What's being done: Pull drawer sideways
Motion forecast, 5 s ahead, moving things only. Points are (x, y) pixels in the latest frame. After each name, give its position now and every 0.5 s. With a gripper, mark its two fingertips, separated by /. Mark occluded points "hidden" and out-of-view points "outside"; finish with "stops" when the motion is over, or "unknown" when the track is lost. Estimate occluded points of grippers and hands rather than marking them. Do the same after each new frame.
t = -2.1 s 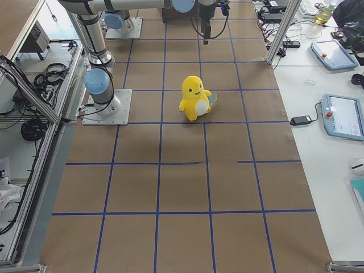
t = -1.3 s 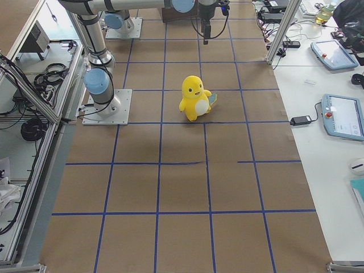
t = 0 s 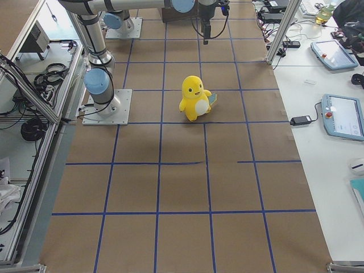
robot's left gripper: outside/(203, 10) outside/(200, 11) outside/(196, 11) outside/(195, 13) outside/(191, 10) outside/(190, 7) outside/(189, 4) stops

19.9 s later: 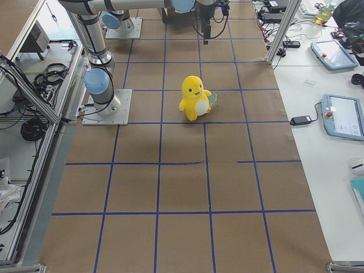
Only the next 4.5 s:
robot's left gripper: (193, 8)/(193, 10) (193, 6)/(193, 12) outside/(196, 11) outside/(198, 5) outside outside outside outside stops

